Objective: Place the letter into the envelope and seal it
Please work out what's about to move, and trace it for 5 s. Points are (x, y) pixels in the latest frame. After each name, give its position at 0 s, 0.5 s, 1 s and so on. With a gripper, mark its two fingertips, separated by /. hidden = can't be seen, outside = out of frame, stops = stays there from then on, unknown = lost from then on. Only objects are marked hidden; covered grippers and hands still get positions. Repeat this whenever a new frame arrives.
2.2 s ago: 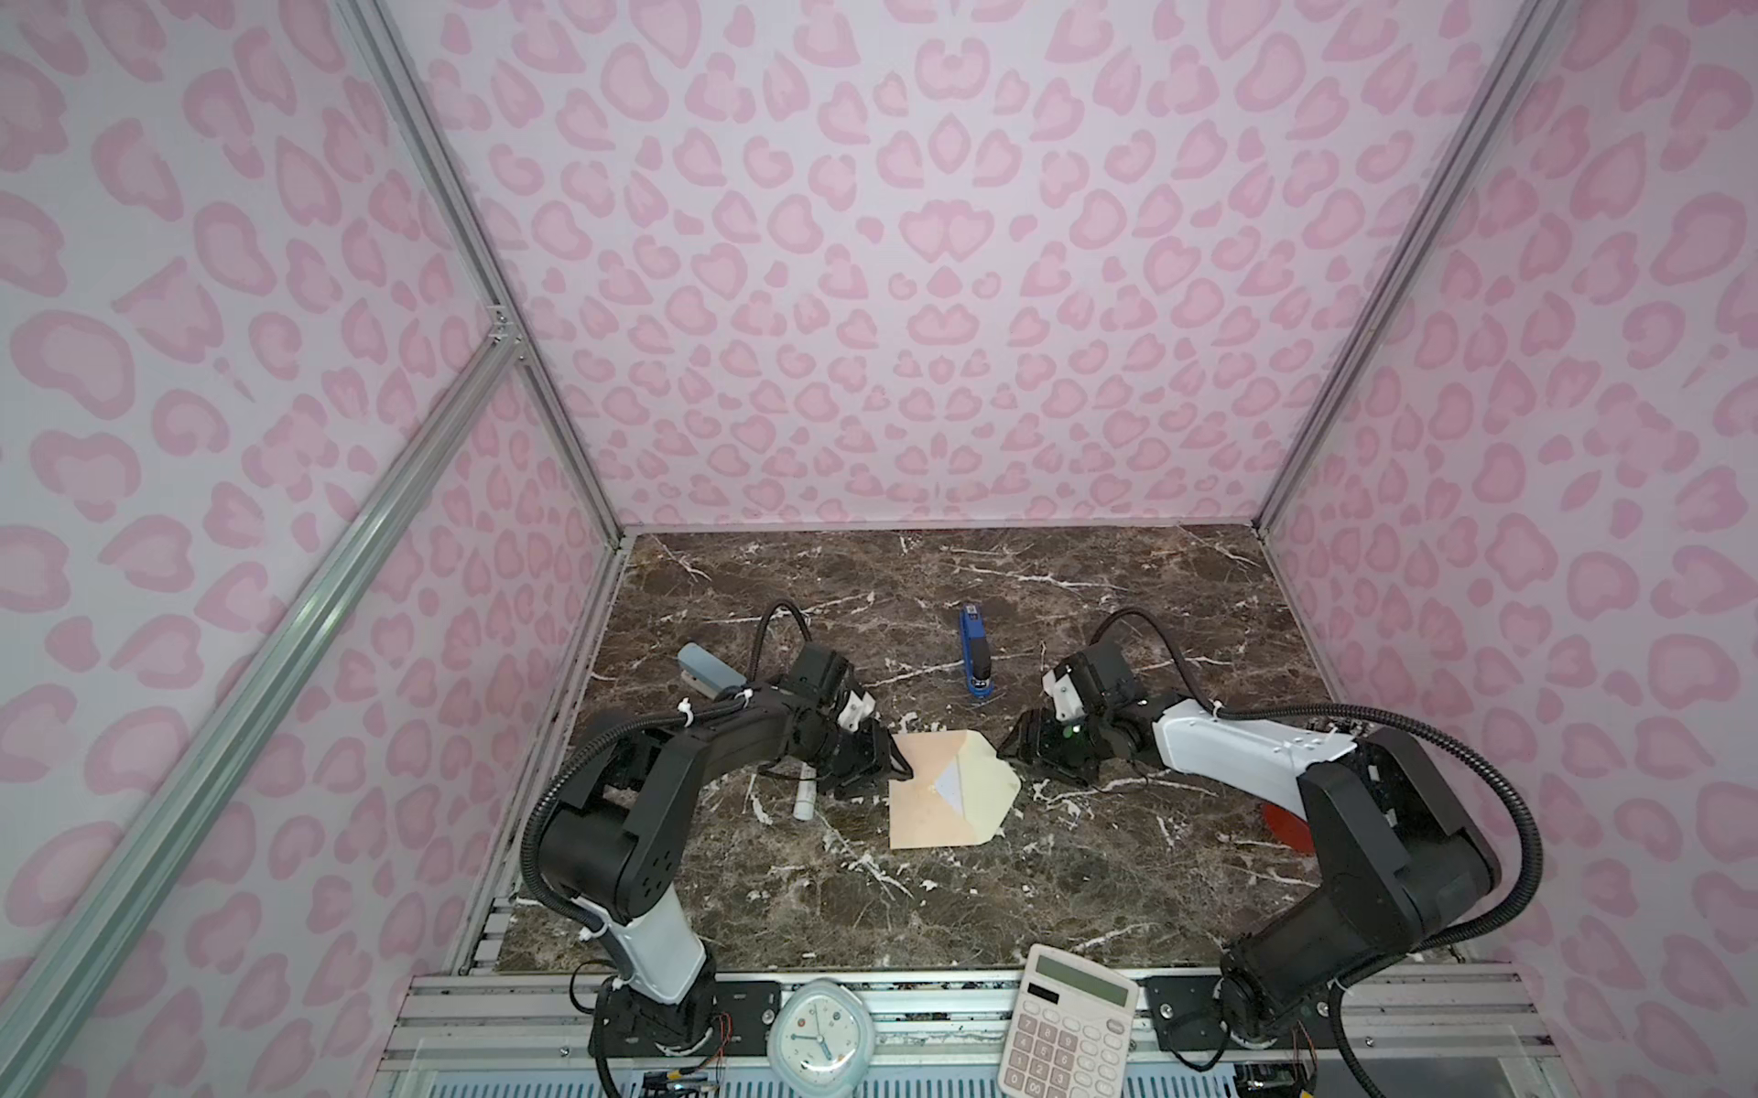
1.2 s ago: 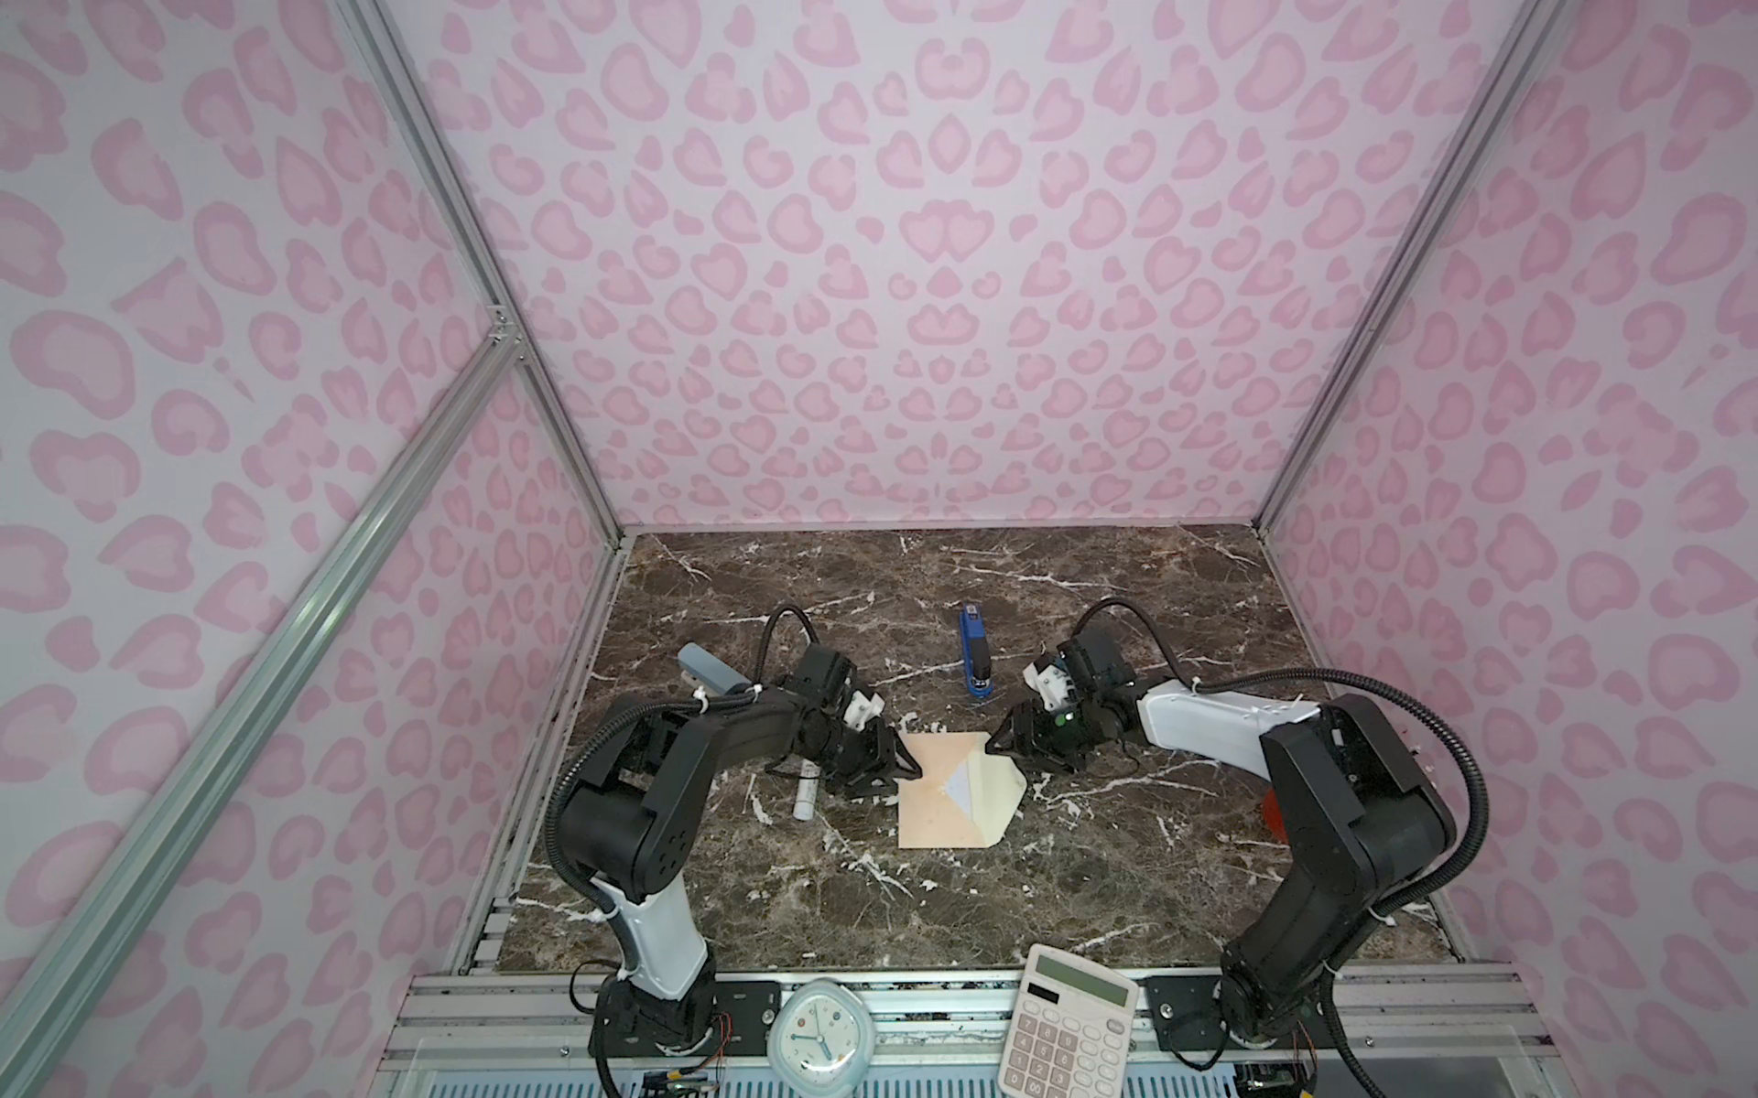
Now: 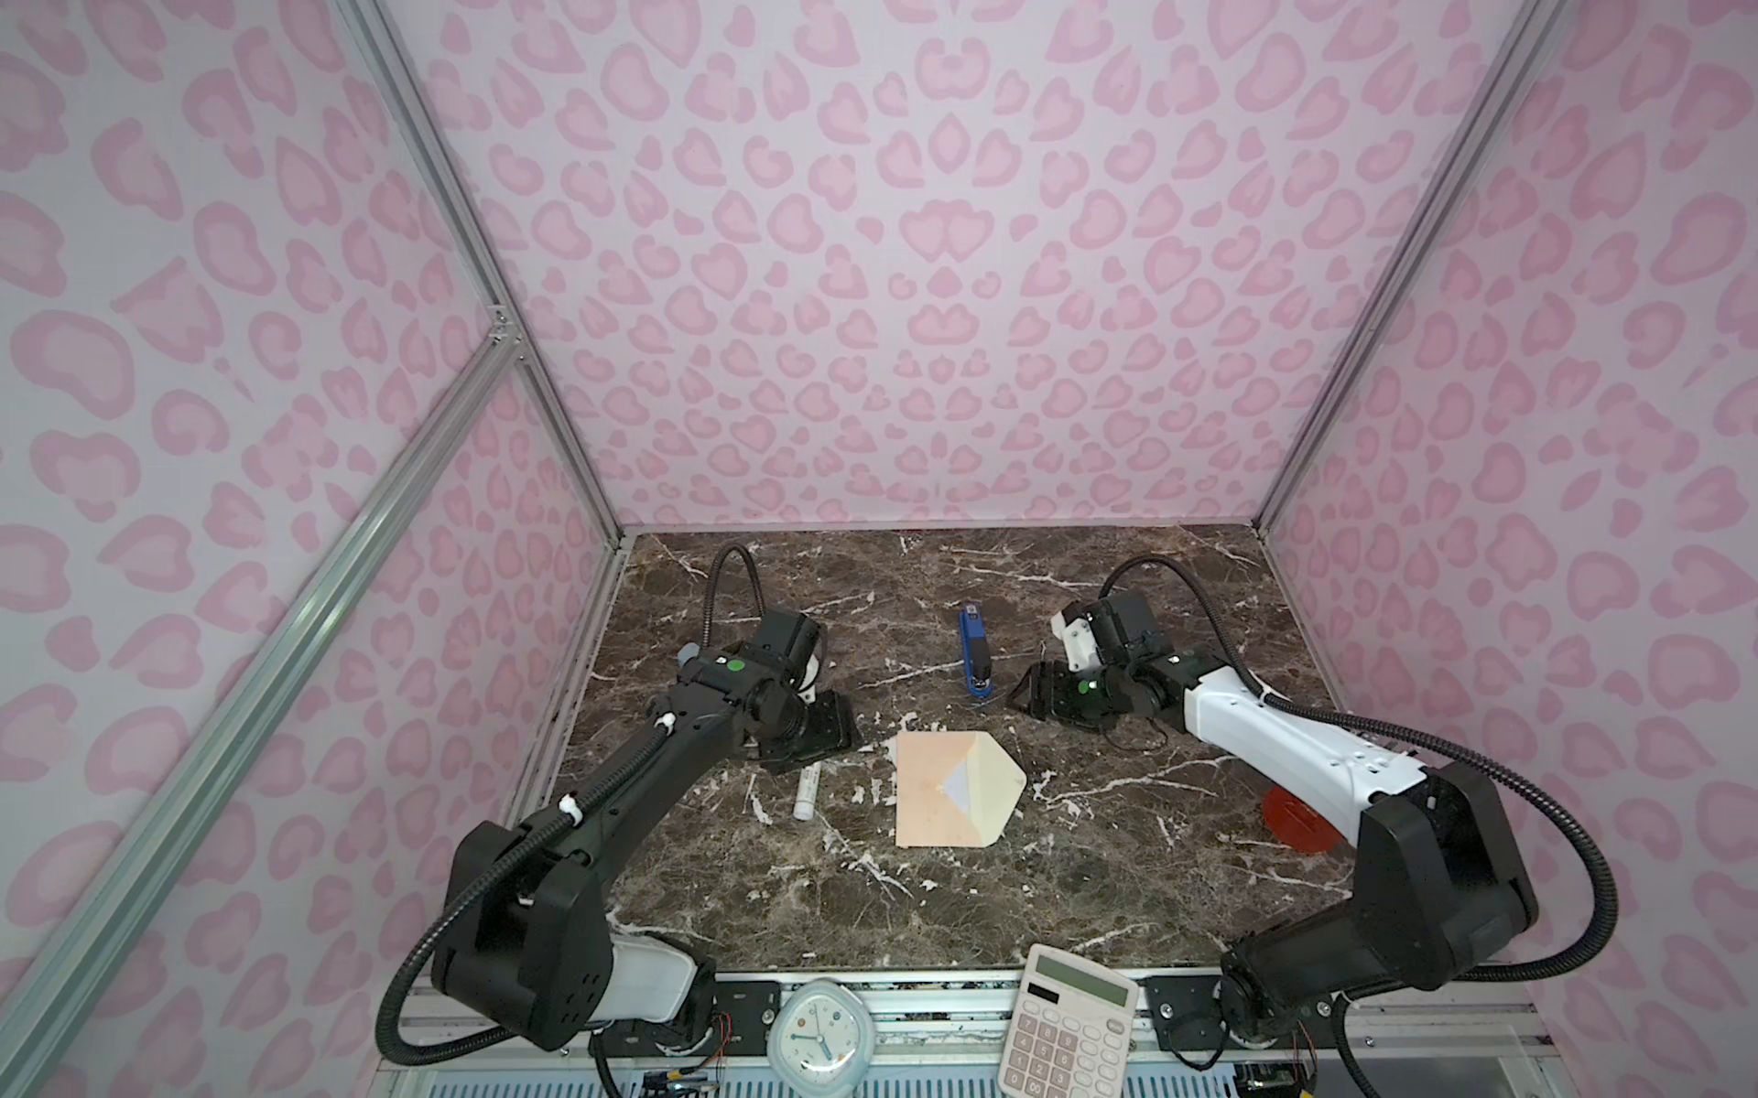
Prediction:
white glue stick: (805, 791) (805, 791) (805, 791) (803, 791) (803, 791) (803, 794) (802, 794) (831, 755) (880, 690) (928, 626) (939, 645)
clear glue cap: (802, 813) (802, 813) (802, 813) (801, 813) (802, 813) (803, 816) (800, 816) (829, 765) (879, 682) (928, 598) (953, 618)
robot's left gripper: (816, 758)/(861, 743) (747, 815)/(805, 795) (751, 814)/(806, 798) (783, 783)/(818, 775) (798, 784)/(817, 781) (793, 795)/(815, 793) (795, 802)/(813, 801) (813, 735)/(831, 735) (873, 647)/(893, 649) (922, 641)/(940, 647) (943, 643)/(961, 650)
robot's right gripper: (1008, 704)/(1045, 713) (969, 710)/(1005, 713) (958, 710)/(995, 711) (961, 708)/(997, 708) (965, 706)/(1002, 705) (970, 709)/(1007, 708) (971, 709)/(1008, 708) (976, 679)/(1013, 678) (961, 602)/(998, 609) (938, 589)/(975, 598) (937, 593)/(976, 600)

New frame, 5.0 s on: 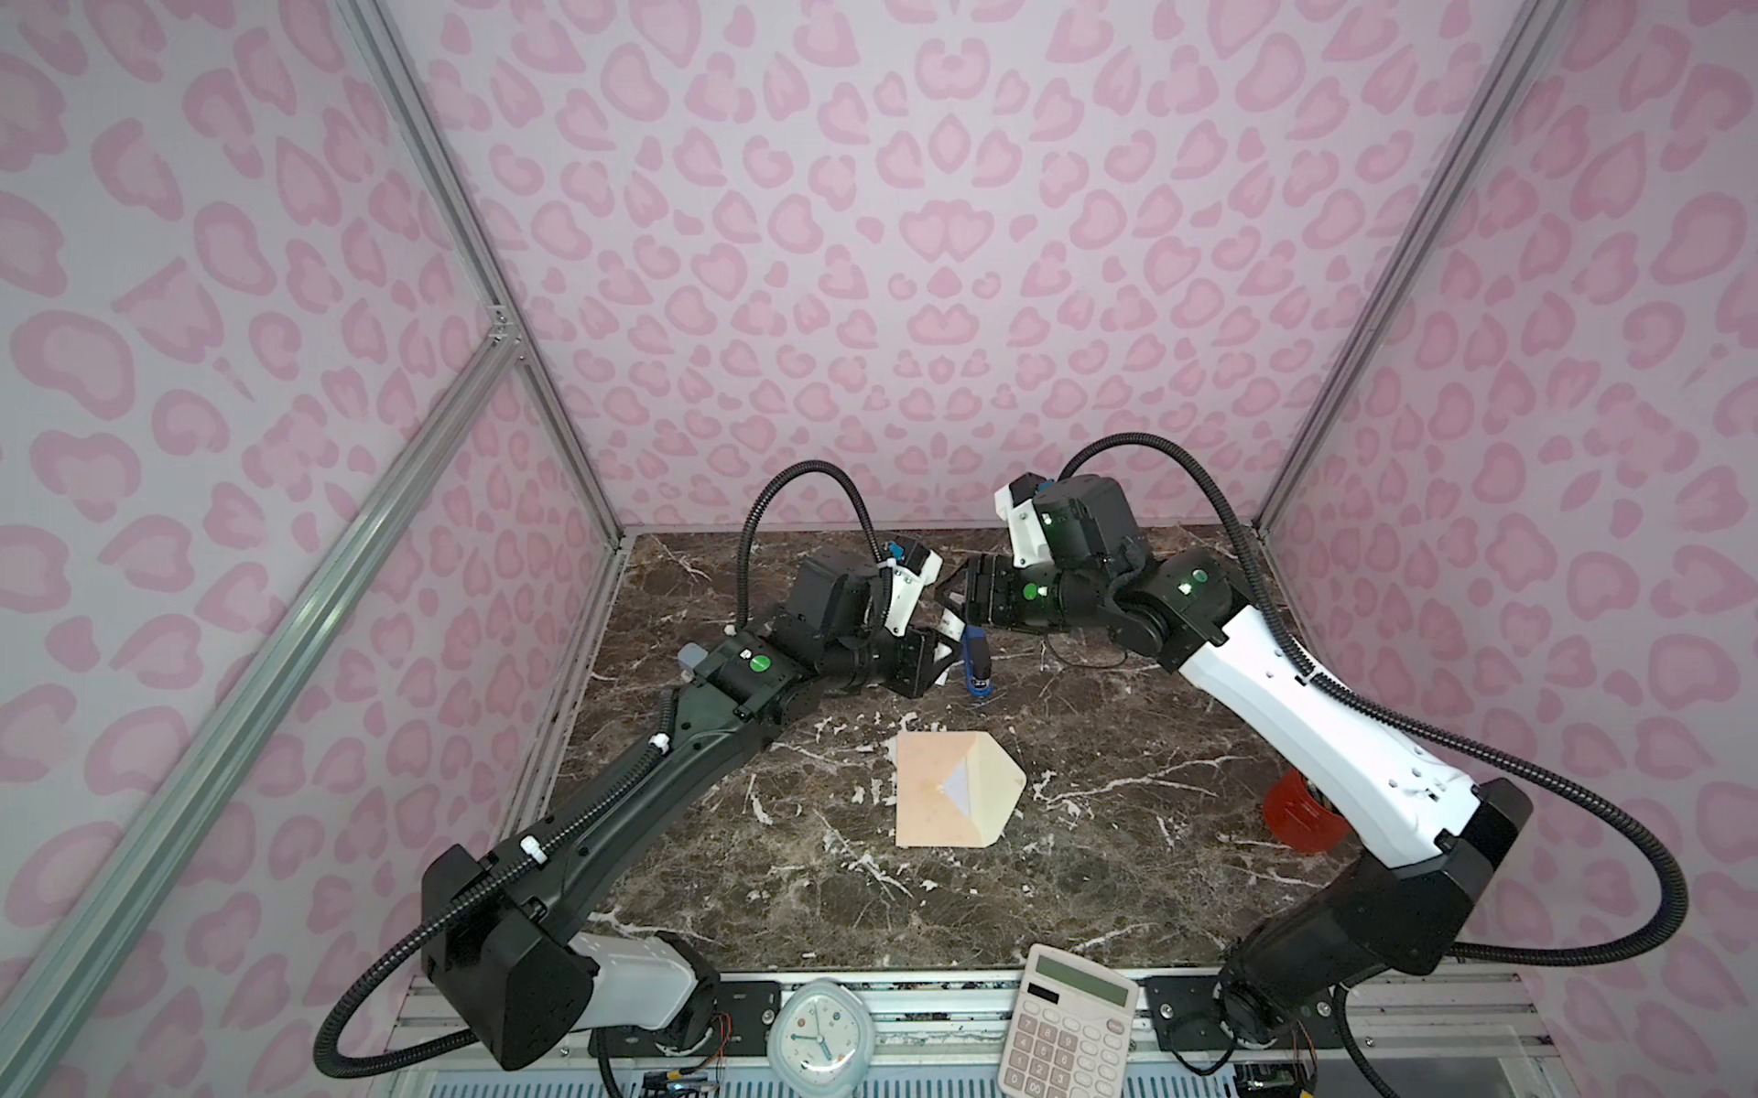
clear glue cap: (953, 618) (959, 622) (956, 612) (957, 611) (958, 609) (956, 609) (956, 608) (963, 597) (982, 572) (1021, 612) (1074, 694)
robot's right gripper: (937, 593)/(976, 600) (961, 599)/(999, 608) (946, 595)/(979, 610) (943, 595)/(968, 606) (941, 592)/(963, 602) (939, 597)/(956, 604) (942, 593)/(955, 599) (948, 586)/(960, 591) (963, 559)/(975, 563) (1057, 617)/(1072, 622) (1092, 686)/(1110, 691)

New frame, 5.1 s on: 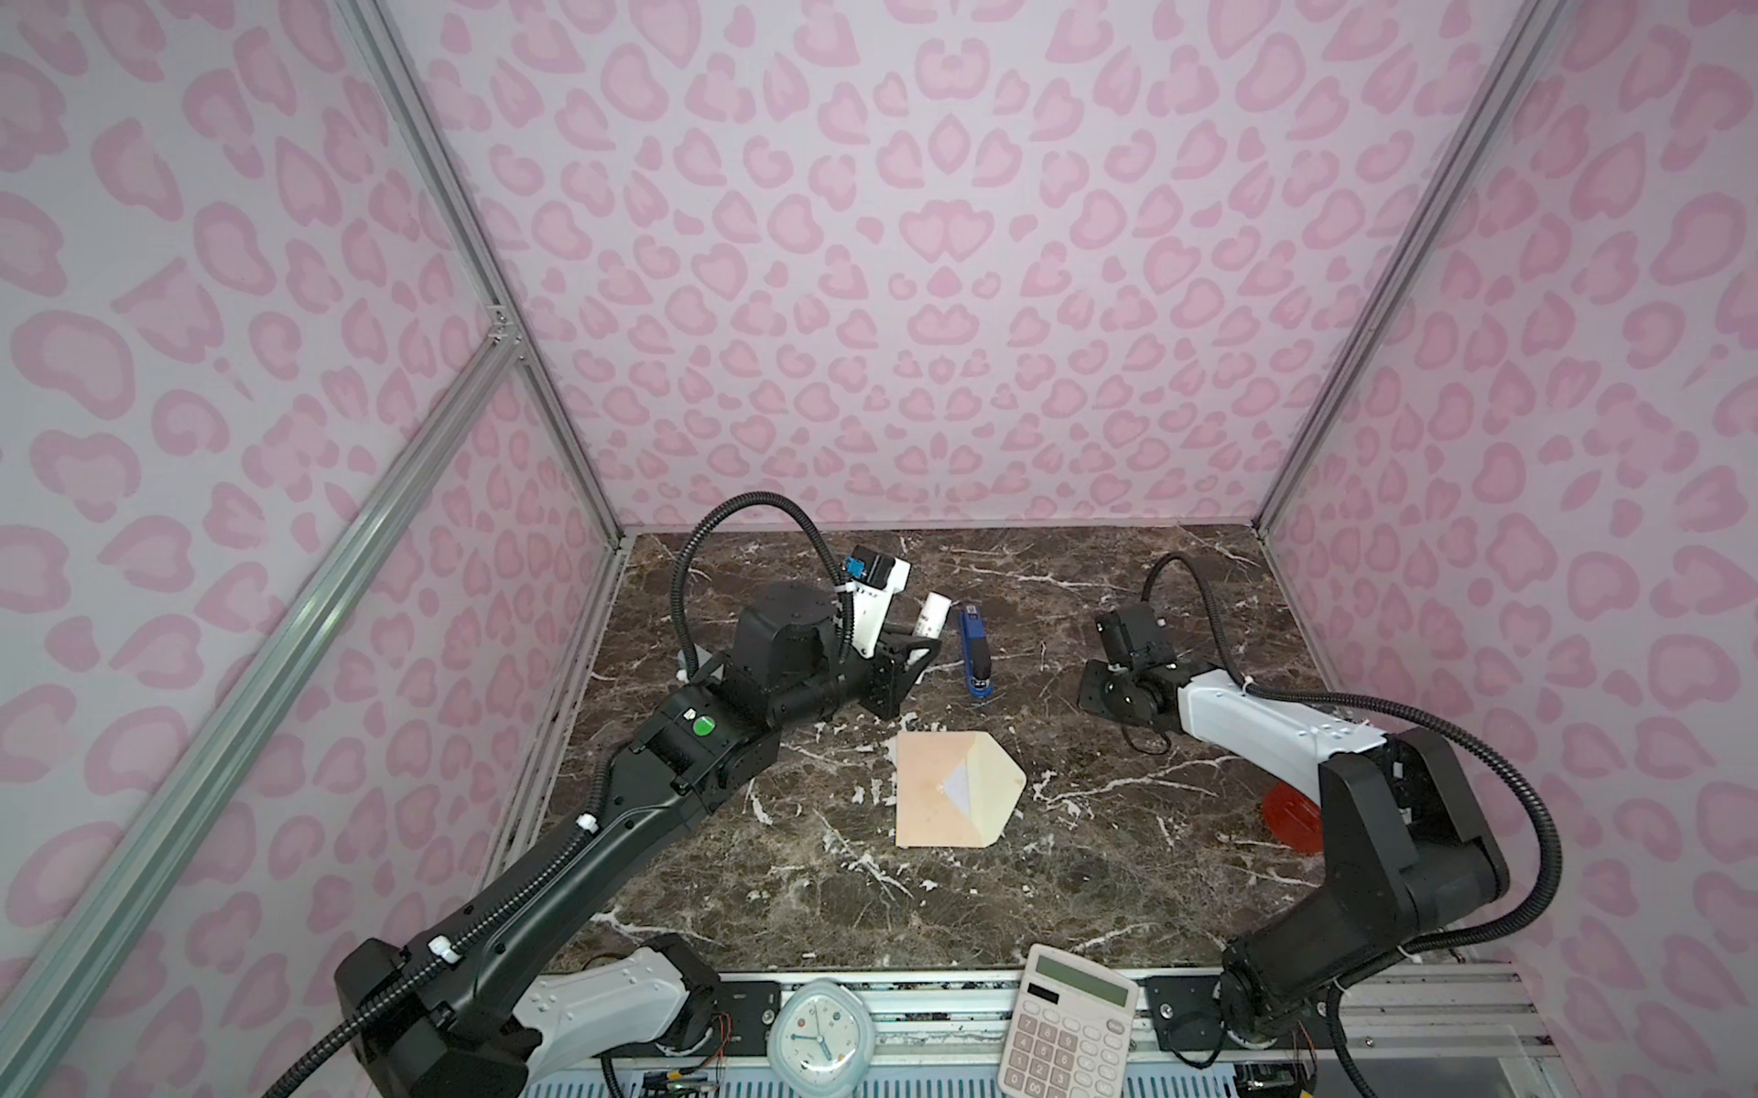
white glue stick: (926, 631) (927, 629) (928, 626) (928, 623) (939, 578) (958, 552) (966, 554) (967, 557) (967, 559) (967, 567) (967, 580)
robot's left gripper: (923, 636)/(938, 644) (926, 636)/(941, 644) (929, 632)/(944, 641) (926, 628)/(941, 637) (929, 576)/(944, 580) (963, 548)/(973, 551) (970, 556)/(980, 560) (969, 561)/(979, 565) (962, 567)/(985, 575) (954, 553)/(980, 562) (971, 570)/(991, 580)
robot's right gripper: (1093, 692)/(1110, 697) (1085, 701)/(1104, 706) (1078, 705)/(1097, 710) (1068, 680)/(1103, 688) (1045, 648)/(1076, 645) (983, 621)/(1011, 603) (955, 600)/(978, 582) (952, 596)/(963, 587) (955, 597)/(965, 589) (961, 618)/(971, 609) (962, 626)/(972, 618)

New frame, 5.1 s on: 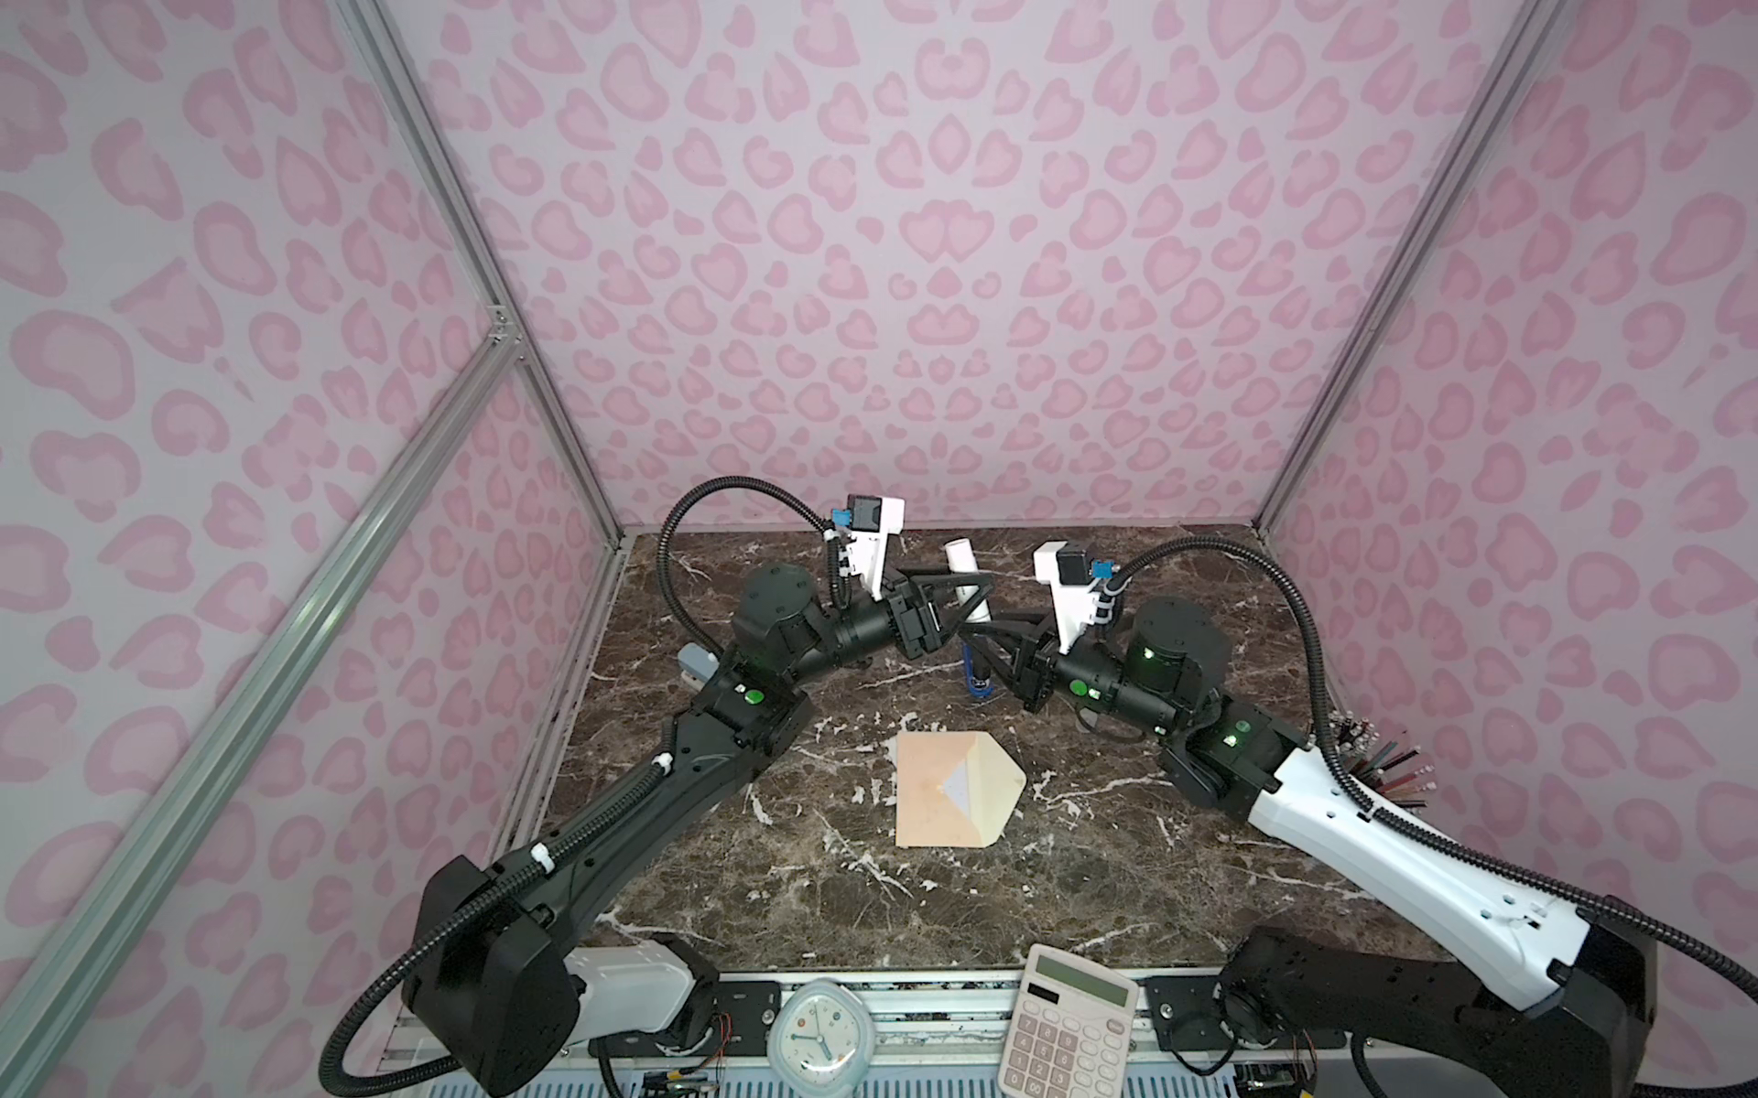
white glue stick: (967, 582) (961, 587) (953, 593) (942, 592) (931, 589) (925, 590) (924, 591) (926, 593) (926, 593) (932, 607) (931, 618)
robot's left gripper: (972, 572)/(991, 582) (973, 569)/(985, 575) (965, 564)/(975, 569) (959, 576)/(969, 582) (933, 561)/(947, 564) (929, 569)/(945, 571) (930, 569)/(945, 572) (931, 571)/(946, 574) (933, 572)/(948, 575) (944, 585)/(952, 592) (943, 598)/(950, 606)
robot's right gripper: (962, 626)/(972, 618) (958, 629)/(968, 621) (955, 645)/(979, 623) (944, 644)/(964, 623) (941, 641)/(971, 614) (917, 636)/(946, 612) (922, 622)/(940, 608) (922, 628)/(944, 611) (925, 629)/(940, 617) (931, 643)/(942, 632) (941, 660)/(955, 640)

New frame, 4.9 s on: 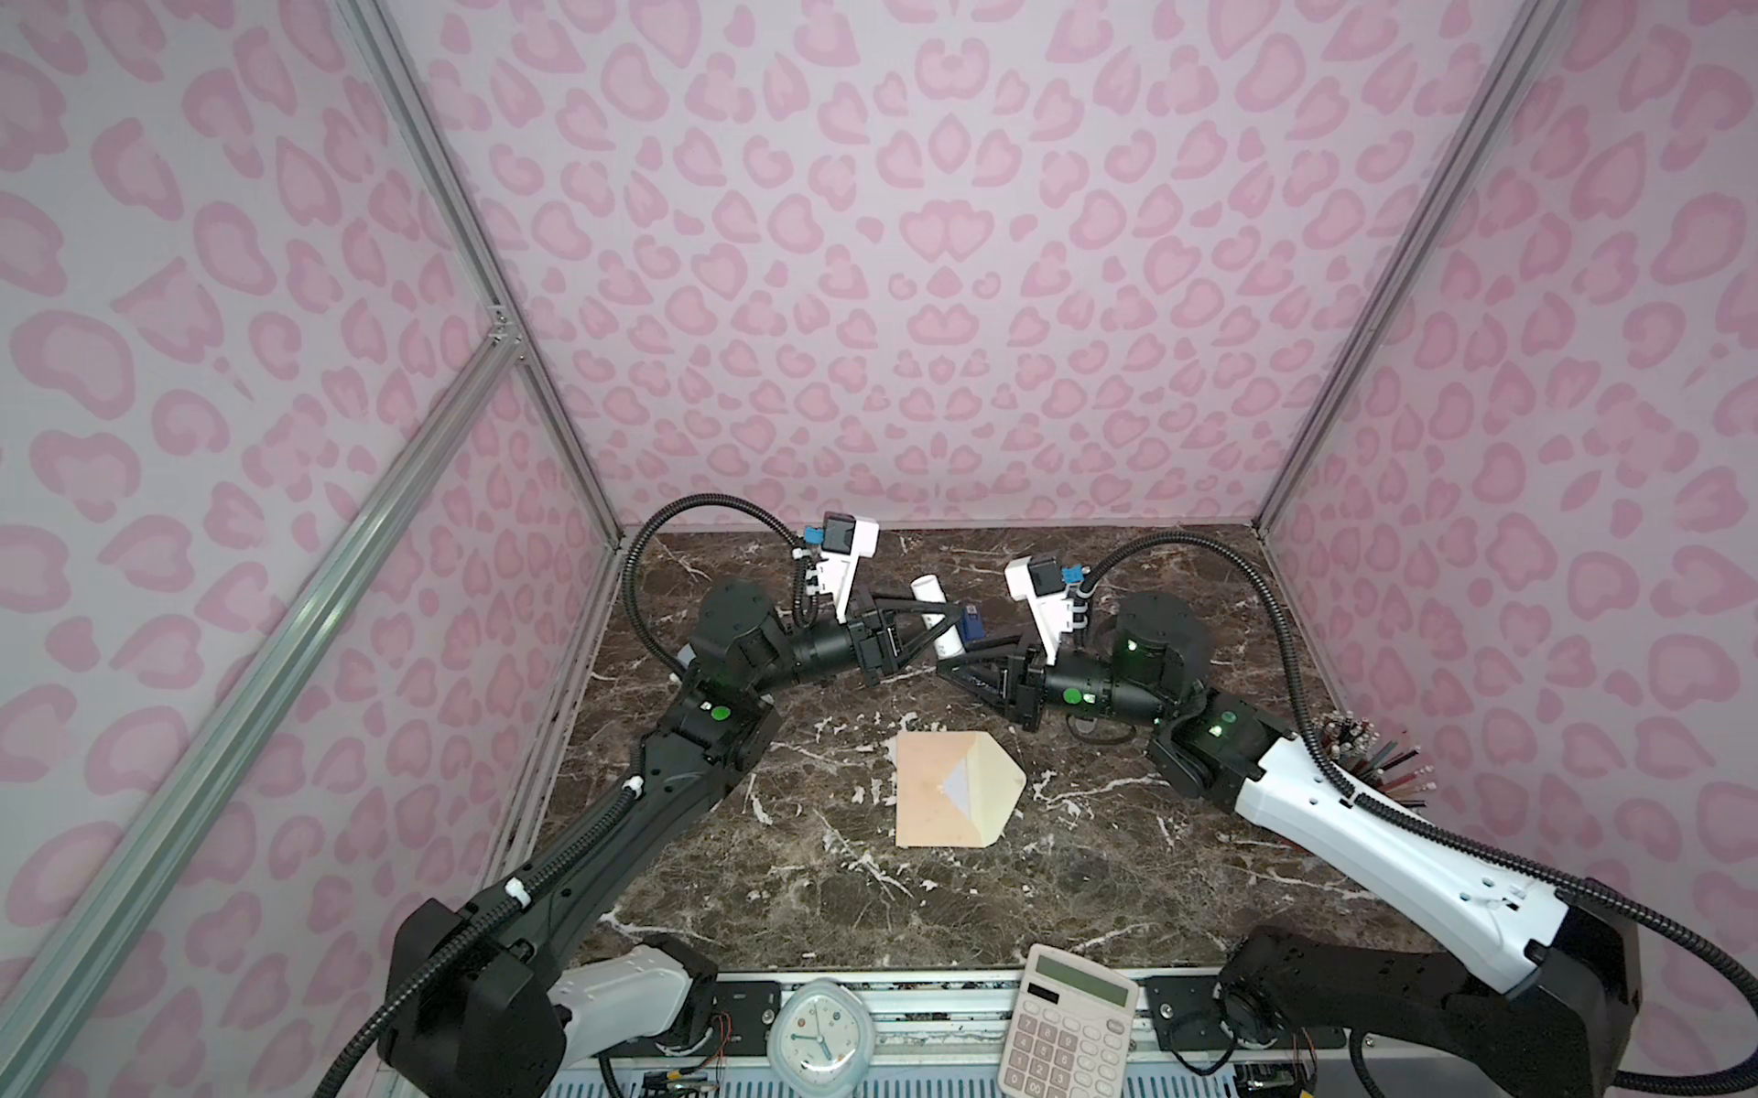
white glue stick: (937, 618) (918, 602) (901, 583) (902, 581) (905, 585) (916, 591) (927, 599) (916, 593) (901, 574) (908, 578) (915, 582)
robot's left gripper: (950, 603)/(956, 611) (897, 551)/(911, 554) (901, 557)/(917, 560) (905, 559)/(922, 562) (906, 566)/(922, 569) (932, 571)/(945, 577) (950, 596)/(955, 605) (917, 566)/(929, 572) (904, 555)/(921, 558) (913, 560)/(930, 563) (919, 564)/(935, 567)
robot's right gripper: (941, 660)/(947, 651) (927, 688)/(961, 647) (909, 633)/(943, 606) (896, 623)/(922, 601) (903, 617)/(915, 607) (911, 626)/(922, 616) (945, 650)/(948, 641) (936, 696)/(957, 658) (913, 660)/(950, 627) (911, 628)/(942, 604) (914, 622)/(941, 602)

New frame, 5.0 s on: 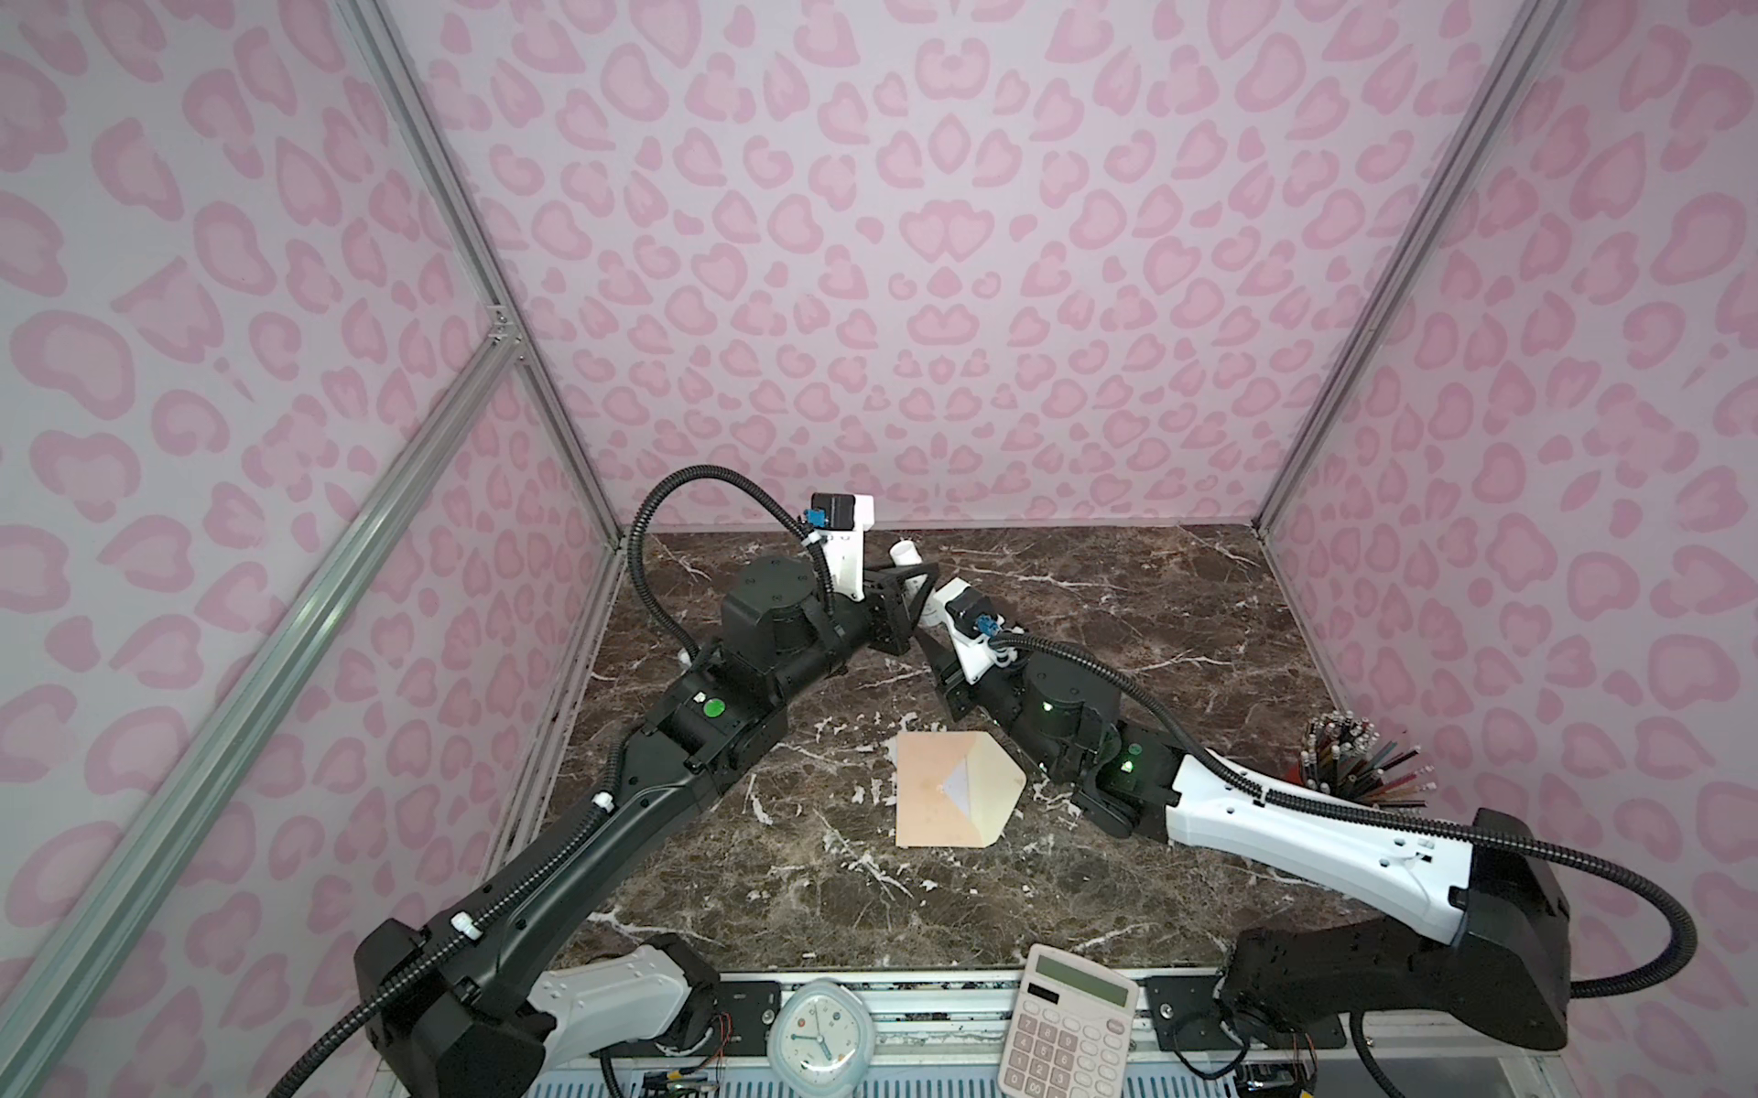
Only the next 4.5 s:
robot's left gripper: (919, 564)/(935, 567) (921, 565)/(938, 568) (942, 573)/(955, 578) (960, 594)/(966, 604) (941, 563)/(952, 570) stops
robot's right gripper: (914, 622)/(941, 602) (920, 616)/(935, 605) (933, 626)/(946, 613) (943, 651)/(948, 640) (947, 687)/(967, 656) (933, 643)/(963, 617) (923, 623)/(949, 603) stops

